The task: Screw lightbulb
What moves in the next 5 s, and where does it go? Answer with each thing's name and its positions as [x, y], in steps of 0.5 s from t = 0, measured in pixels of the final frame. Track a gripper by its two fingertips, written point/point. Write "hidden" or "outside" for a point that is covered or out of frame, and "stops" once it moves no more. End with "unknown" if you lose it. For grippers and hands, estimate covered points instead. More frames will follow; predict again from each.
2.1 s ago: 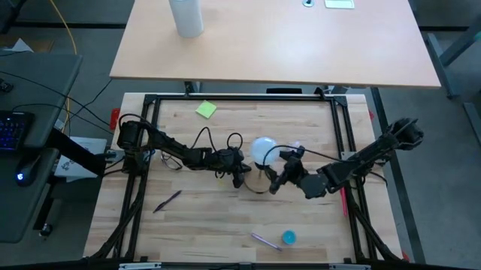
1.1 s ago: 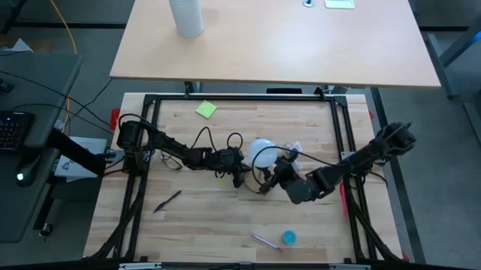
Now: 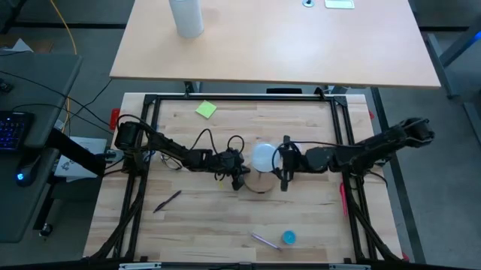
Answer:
white lightbulb: [265, 157] [271, 157] [276, 157] [254, 154] [265, 164] [265, 164] [265, 164] [266, 163] [268, 160] [266, 163] [262, 172]
robot's left gripper: [247, 173]/[247, 173] [246, 176]/[246, 176] [248, 178]/[248, 178] [245, 177]/[245, 177] [246, 177]/[246, 177] [246, 177]/[246, 177] [246, 178]/[246, 178] [246, 180]/[246, 180] [246, 181]/[246, 181] stops
robot's right gripper: [259, 169]/[259, 161] [267, 172]/[264, 165] [281, 167]/[275, 161] [279, 165]/[271, 155] [288, 173]/[281, 162] [276, 177]/[277, 165] [264, 176]/[270, 163] [259, 172]/[268, 163] [261, 167]/[268, 160] [261, 169]/[265, 163] [259, 179]/[262, 172]

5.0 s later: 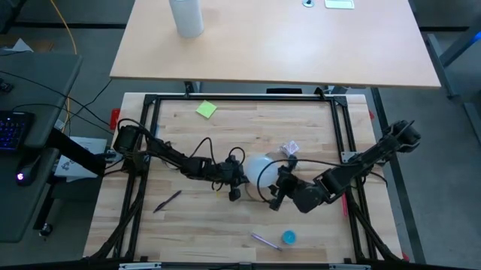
white lightbulb: [262, 172] [259, 182] [257, 195] [262, 196] [266, 188] stops
lamp socket with round wooden base: [261, 184] [260, 191] [258, 200] stops
robot's left gripper: [246, 184]/[246, 184] [245, 188]/[245, 188] [244, 194]/[244, 194] stops
robot's right gripper: [259, 179]/[262, 172] [258, 191]/[260, 183] [257, 209]/[254, 201] [269, 207]/[262, 202] [267, 198]/[258, 190] [273, 195]/[263, 185] [282, 192]/[278, 179] [269, 202]/[272, 190] [269, 198]/[273, 186] [261, 202]/[266, 189] [261, 191]/[267, 182]

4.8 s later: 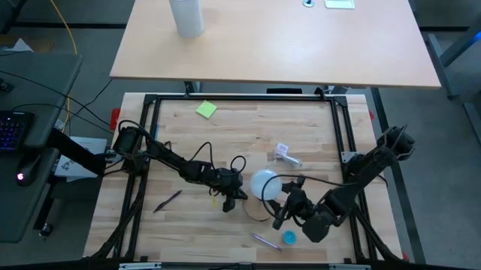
white lightbulb: [266, 185] [266, 186] [264, 190] [266, 193] [267, 197] [269, 188] [268, 177] [257, 153] [255, 146] stops
lamp socket with round wooden base: [259, 204] [259, 203] [259, 203] [259, 203] [260, 204] [263, 202] [262, 196] [256, 172] stops
robot's left gripper: [243, 198]/[243, 198] [244, 198]/[244, 198] [243, 198]/[243, 198] [243, 198]/[243, 198] [243, 198]/[243, 198] [238, 197]/[238, 197] [234, 181]/[234, 181] [229, 142]/[229, 142] [239, 157]/[239, 157] [237, 149]/[237, 149] [235, 127]/[235, 127]
robot's right gripper: [262, 193]/[269, 182] [261, 191]/[266, 184] [262, 199]/[265, 191] [264, 202]/[264, 194] [267, 205]/[264, 198] [285, 202]/[277, 198] [270, 188]/[264, 181] [253, 155]/[253, 147] [253, 154]/[253, 146] [260, 161]/[260, 148] [282, 166]/[282, 160]

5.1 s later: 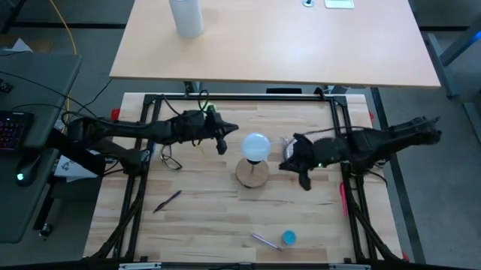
white lightbulb: [256, 147] [256, 147] [256, 147] [256, 148] [257, 148] [257, 148] [256, 150] [254, 149] [253, 147] [252, 146] [245, 155]
robot's left gripper: [238, 127]/[238, 127] [256, 136]/[256, 136] [257, 149]/[257, 149] [251, 154]/[251, 154] [237, 148]/[237, 148] [255, 148]/[255, 148] [254, 154]/[254, 154] [237, 156]/[237, 156] [251, 140]/[251, 140] [255, 150]/[255, 150] [244, 157]/[244, 157]
robot's right gripper: [280, 168]/[280, 167] [255, 169]/[255, 169] [253, 159]/[253, 159] [260, 155]/[260, 155] [268, 155]/[268, 155] [259, 165]/[259, 165] [259, 158]/[259, 158] [264, 158]/[264, 158] [259, 164]/[259, 164] [255, 158]/[255, 158] [257, 151]/[257, 151]

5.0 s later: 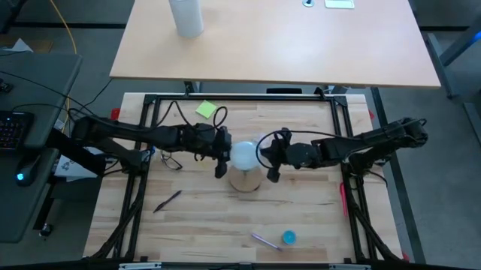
white lightbulb: [245, 155] [246, 151] [246, 151] [246, 151] [246, 151] [247, 143] stops
robot's left gripper: [244, 157]/[244, 157] [235, 155]/[235, 155] [232, 167]/[232, 170] [235, 150]/[238, 162] [246, 150]/[249, 163] [253, 142]/[255, 153] [248, 147]/[250, 160] [230, 150]/[231, 164] [246, 142]/[246, 142] [246, 150]/[246, 150] [244, 145]/[244, 145]
robot's right gripper: [257, 151]/[257, 151] [266, 156]/[266, 156] [266, 160]/[266, 156] [268, 153]/[270, 142] [268, 147]/[271, 137] [268, 146]/[271, 137] [272, 149]/[275, 139] [273, 150]/[276, 140] [264, 173]/[265, 173] [244, 169]/[244, 169] [244, 161]/[244, 161]

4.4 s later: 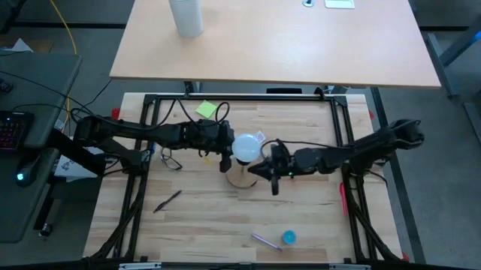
white lightbulb: [246, 148] [246, 147] [246, 146] [247, 144] [245, 145] [247, 147] [246, 148] [244, 149] [237, 144] [244, 141] [263, 123]
robot's left gripper: [247, 150]/[247, 150] [244, 147]/[244, 147] [245, 142]/[245, 142] [245, 150]/[245, 150] [240, 153]/[240, 153] [230, 143]/[230, 143] [247, 148]/[247, 148] [244, 155]/[244, 155] [224, 149]/[224, 149] [232, 146]/[232, 146] [232, 146]/[232, 146]
robot's right gripper: [249, 168]/[249, 168] [243, 162]/[243, 162] [242, 160]/[242, 160] [242, 158]/[242, 158] [244, 158]/[244, 158] [253, 159]/[253, 159] [250, 163]/[250, 163] [249, 158]/[249, 158] [254, 151]/[254, 151] [258, 164]/[258, 164] [260, 165]/[260, 165]

